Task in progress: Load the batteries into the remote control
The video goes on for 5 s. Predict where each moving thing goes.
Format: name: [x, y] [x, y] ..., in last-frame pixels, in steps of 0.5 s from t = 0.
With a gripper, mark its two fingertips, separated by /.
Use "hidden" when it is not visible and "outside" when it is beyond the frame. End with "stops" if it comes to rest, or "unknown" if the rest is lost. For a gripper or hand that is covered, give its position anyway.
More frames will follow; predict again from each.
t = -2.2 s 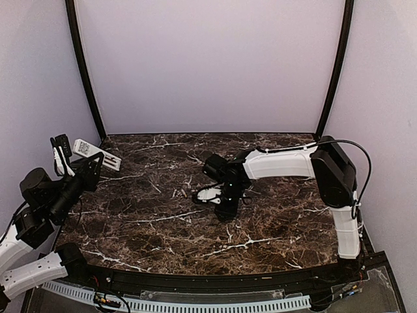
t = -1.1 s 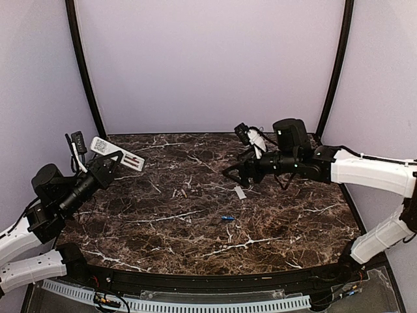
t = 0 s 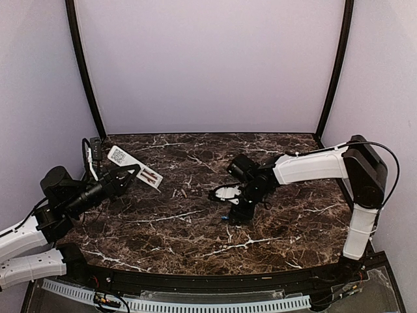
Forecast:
white remote control: [135, 167] [132, 165] [138, 172] [154, 188] [169, 201] [180, 206] [179, 204] [178, 203] [178, 202] [177, 200] [175, 198]
blue battery: [227, 218] [227, 218] [227, 219] [217, 210] [207, 205] [197, 213] [195, 214] [192, 211] [189, 208] [188, 206] [186, 202]
robot's left gripper: [138, 166]/[139, 167] [135, 164]/[136, 165] [140, 171]/[142, 172] [151, 189]/[154, 189] [173, 207]/[175, 205] [181, 207]/[184, 205] [181, 205]/[184, 203] [181, 204]/[183, 203] [180, 203]/[183, 202] [179, 201]/[182, 199] [176, 199]/[178, 197]
robot's right gripper: [231, 224]/[234, 210] [229, 221]/[230, 218] [229, 221]/[230, 220] [222, 211]/[222, 210] [208, 208]/[209, 207] [196, 215]/[197, 214] [197, 217]/[198, 217] [195, 215]/[196, 214] [192, 211]/[193, 210] [191, 208]/[192, 207] [188, 204]/[189, 203]

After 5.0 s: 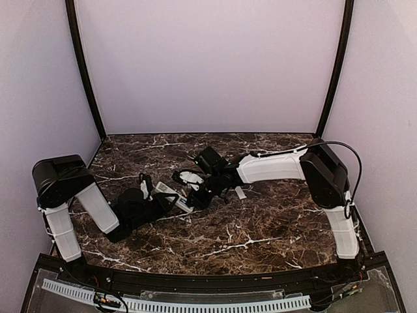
white remote control: [175, 198] [174, 196] [174, 195] [175, 196] [176, 197] [174, 197] [175, 202] [179, 218] [180, 232] stops
blue battery: [186, 202] hidden hidden [210, 210] [210, 210] [210, 210] [210, 210] hidden hidden [210, 210] [202, 225]
robot's left gripper: [176, 199]/[178, 196] [175, 197]/[177, 194] [176, 198]/[177, 195] [177, 199]/[178, 196] [177, 199]/[178, 196] [176, 199]/[178, 196] [162, 200]/[170, 191] [131, 168]/[145, 161] [126, 178]/[143, 173] [121, 175]/[138, 171] [120, 176]/[138, 173]
robot's right gripper: [188, 204]/[189, 203] [187, 202]/[188, 200] [185, 200]/[187, 196] [188, 193]/[191, 186] [184, 206]/[188, 194] [184, 207]/[186, 200] [186, 211]/[188, 204] [194, 234]/[194, 225] [196, 239]/[196, 226] [204, 200]/[208, 190] [209, 211]/[214, 203]

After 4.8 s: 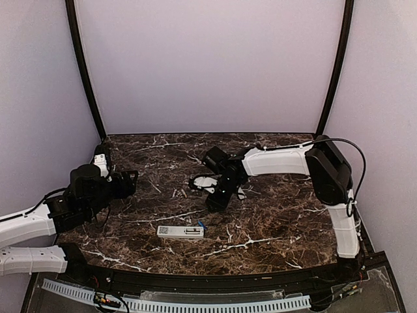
blue battery: [201, 224] [203, 225] [205, 226] hidden hidden [204, 226] [209, 220] [215, 211] stops
robot's left gripper: [120, 175]/[138, 173] [122, 177]/[140, 175] [122, 177]/[139, 175] [120, 176]/[137, 174] [119, 177]/[136, 174] [119, 178]/[136, 175] [140, 178]/[156, 186] [168, 214]/[168, 239] [170, 222]/[168, 245] [171, 228]/[170, 242] [172, 230]/[172, 239]
robot's right gripper: [210, 211]/[215, 202] [210, 212]/[214, 204] [207, 228]/[204, 216] [205, 231]/[203, 224] [207, 230]/[205, 223] [208, 227]/[207, 225] [215, 218]/[215, 217] [226, 200]/[226, 200] [215, 197]/[218, 191] [218, 208]/[224, 204] [228, 184]/[238, 179]

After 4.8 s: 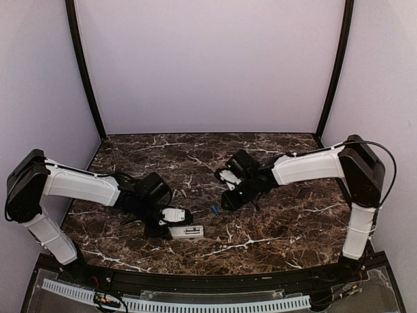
blue battery: [215, 210] [215, 210] [215, 210] hidden hidden hidden [209, 209] [201, 218] [195, 228] stops
robot's left gripper: [172, 230]/[171, 239] [173, 230]/[172, 239] [174, 230]/[173, 239] [181, 225]/[178, 244] [175, 215]/[174, 236] [172, 207]/[173, 228] [167, 205]/[168, 227] [154, 215]/[155, 228] [153, 222]/[153, 233] stops
robot's right gripper: [223, 206]/[230, 202] [227, 163]/[249, 154] [223, 177]/[239, 170] [212, 208]/[224, 201] [214, 214]/[220, 210] [217, 212]/[218, 212] [211, 212]/[211, 211] [200, 220]/[201, 219] [198, 230]/[198, 229] stops

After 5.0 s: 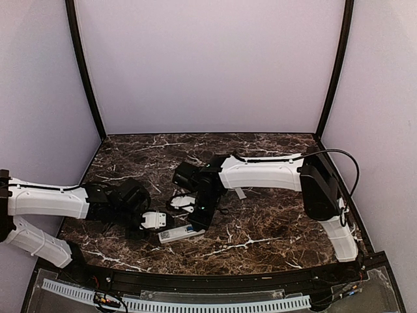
blue battery: [192, 228] [192, 223] [191, 218] [191, 223] hidden hidden hidden hidden hidden hidden hidden
robot's left gripper: [153, 224]/[153, 235] [132, 184]/[141, 188] [131, 222]/[140, 217] [141, 234]/[150, 229] [148, 235]/[155, 231] [147, 234]/[154, 230] stops
robot's right gripper: [196, 230]/[197, 229] [199, 230]/[199, 229] [196, 218]/[195, 216] [195, 224]/[194, 223] [198, 222]/[198, 221] [199, 224]/[199, 223] [199, 225]/[198, 224] [197, 225]/[197, 223] [196, 228]/[195, 224] [194, 230]/[193, 223] [193, 233]/[192, 224]

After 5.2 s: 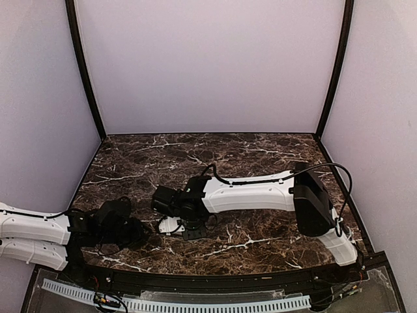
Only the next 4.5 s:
robot's left gripper: [145, 235]/[151, 231] [144, 235]/[150, 231] [144, 235]/[150, 231] [140, 226]/[146, 220] [140, 223]/[150, 218] [151, 223]/[159, 219] [155, 224]/[162, 220] [156, 223]/[163, 220] stops
robot's right gripper: [193, 233]/[191, 224] [193, 230]/[192, 222] [191, 228]/[190, 220] [188, 199]/[193, 193] [200, 220]/[206, 219] [199, 227]/[203, 227] [199, 231]/[203, 231] stops

